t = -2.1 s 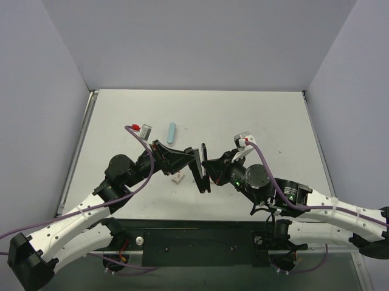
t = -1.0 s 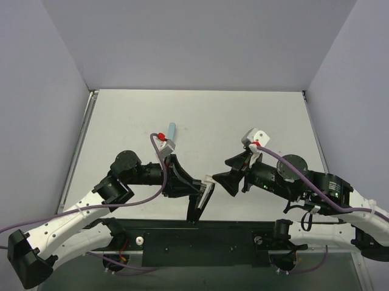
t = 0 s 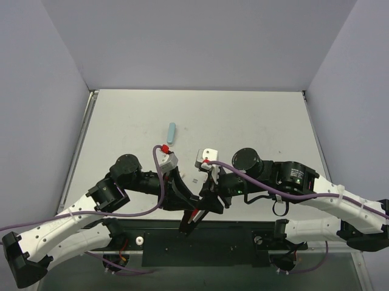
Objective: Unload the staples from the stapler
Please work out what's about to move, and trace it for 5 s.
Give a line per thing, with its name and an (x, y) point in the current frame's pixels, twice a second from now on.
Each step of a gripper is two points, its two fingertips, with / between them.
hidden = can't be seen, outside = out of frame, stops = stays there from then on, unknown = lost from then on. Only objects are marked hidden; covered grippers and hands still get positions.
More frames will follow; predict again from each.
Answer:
black stapler: (195, 216) (194, 217) (193, 219) (193, 220) (192, 218) (190, 218) (188, 218) (183, 218) (184, 206) (186, 191) (188, 181)
robot's left gripper: (196, 200)/(195, 207) (195, 202)/(194, 209) (195, 204)/(194, 211) (196, 203)/(195, 210) (197, 200)/(196, 207) (196, 198)/(196, 205) (196, 198)/(196, 205) (195, 199)/(196, 205) (193, 198)/(194, 204) (192, 186)/(194, 193) (189, 161)/(192, 167)
robot's right gripper: (196, 207)/(198, 196) (197, 207)/(198, 201) (197, 209)/(197, 205) (200, 208)/(200, 205) (201, 207)/(202, 203) (201, 207)/(202, 203) (201, 207)/(201, 204) (199, 209)/(199, 206) (196, 209)/(197, 207) (202, 217)/(202, 214) (213, 236)/(213, 235)

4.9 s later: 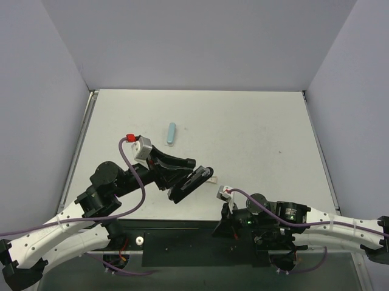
black stapler: (188, 181) (187, 178) (185, 176) (181, 175) (179, 175) (179, 172) (180, 173) (182, 174) (187, 172) stops
robot's left gripper: (189, 161)/(192, 167) (189, 160)/(193, 166) (183, 155)/(188, 160) (179, 156)/(184, 159) (177, 156)/(182, 159) (177, 153)/(183, 156) (176, 152)/(182, 155) (182, 154)/(187, 157) (184, 152)/(190, 155) stops
robot's right gripper: (212, 236)/(212, 235) (215, 228)/(215, 227) (215, 193)/(216, 192) (206, 160)/(207, 160) (192, 153)/(193, 153) (186, 153)/(187, 153) (191, 155)/(192, 155) (199, 160)/(200, 160) (209, 150)/(210, 150) (196, 150)/(197, 150) (191, 155)/(192, 155)

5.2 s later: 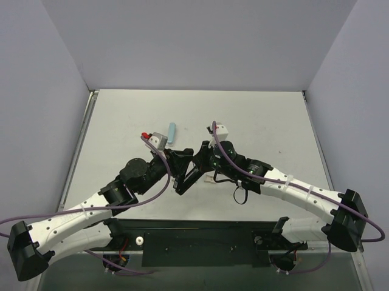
black stapler: (187, 172) (192, 166) (192, 160) (192, 151) (193, 138) (194, 135) (193, 136) (187, 144) (180, 153) (174, 158) (171, 162)
robot's left gripper: (186, 151)/(192, 154) (189, 144)/(195, 146) (188, 133)/(194, 134) (189, 119)/(196, 121) (194, 103)/(201, 104) (199, 100)/(206, 102) (197, 100)/(203, 101) (188, 110)/(194, 111) (176, 116)/(181, 119) (171, 122)/(176, 125) (164, 126)/(169, 129)
robot's right gripper: (192, 158)/(193, 158) (195, 155)/(196, 155) (194, 159)/(195, 158) (189, 159)/(189, 159) (190, 152)/(191, 152) (188, 145)/(189, 145) (189, 144)/(189, 144) (188, 150)/(189, 150) (193, 159)/(194, 158) (197, 184)/(198, 184) (188, 199)/(189, 198)

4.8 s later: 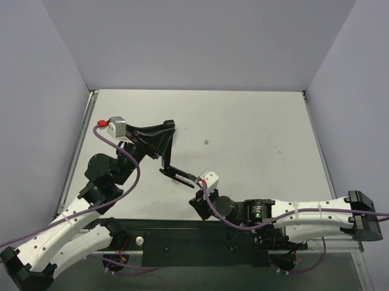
black stapler: (172, 160) (168, 167) (167, 170) (166, 172) (165, 172) (166, 170) (166, 177) (164, 181) (164, 181) (166, 176) (174, 184)
robot's left gripper: (167, 124)/(173, 127) (161, 132)/(166, 134) (160, 136)/(165, 138) (159, 138)/(164, 140) (159, 138)/(164, 140) (155, 140)/(160, 142) (158, 145)/(162, 148) (158, 148)/(162, 150) (158, 150)/(162, 152) (160, 155)/(164, 157) (172, 164)/(175, 167)
robot's right gripper: (189, 201)/(190, 200) (189, 194)/(190, 193) (194, 187)/(195, 187) (194, 197)/(195, 197) (179, 210)/(180, 209) (186, 185)/(187, 185) (202, 182)/(203, 181) (193, 218)/(194, 218) (181, 201)/(182, 201) (190, 177)/(191, 176) (205, 179)/(206, 178)

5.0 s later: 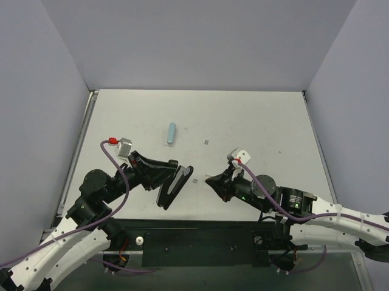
black stapler: (174, 185) (182, 196) (182, 199) (189, 208) (188, 201) (173, 174) (163, 149) (156, 130) (155, 134) stops
robot's left gripper: (173, 164)/(176, 168) (185, 177)/(186, 182) (188, 182)/(188, 187) (195, 194)/(195, 201) (190, 188)/(192, 195) (168, 159)/(174, 163) (147, 130)/(154, 131) (143, 117)/(150, 117) (151, 129)/(157, 129) (152, 126)/(158, 126) (146, 133)/(161, 133)
robot's right gripper: (206, 180)/(207, 179) (200, 199)/(201, 198) (190, 196)/(190, 195) (192, 208)/(192, 206) (196, 197)/(196, 196) (218, 169)/(220, 167) (219, 174)/(221, 172) (220, 180)/(222, 178) (219, 184)/(221, 182) (216, 186)/(222, 182) (215, 187)/(222, 182)

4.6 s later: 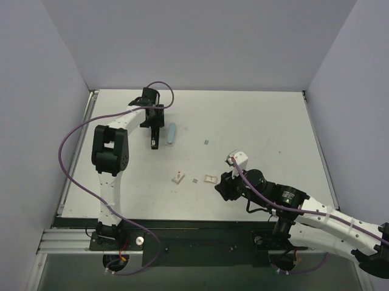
robot's left gripper: (148, 127)/(161, 127) (146, 132)/(161, 132) (149, 127)/(168, 126) (164, 155)/(182, 156) (161, 162)/(179, 163) (163, 165)/(179, 167) (164, 166)/(180, 168) (163, 167)/(179, 170) (162, 167)/(177, 170) stops
robot's right gripper: (216, 186)/(222, 182) (214, 188)/(222, 183) (215, 185)/(225, 179) (217, 190)/(228, 185) (214, 191)/(224, 187) (210, 182)/(219, 178) (205, 175)/(211, 171) (199, 175)/(204, 171) (196, 178)/(203, 173) (196, 146)/(208, 144) (203, 140)/(215, 142)

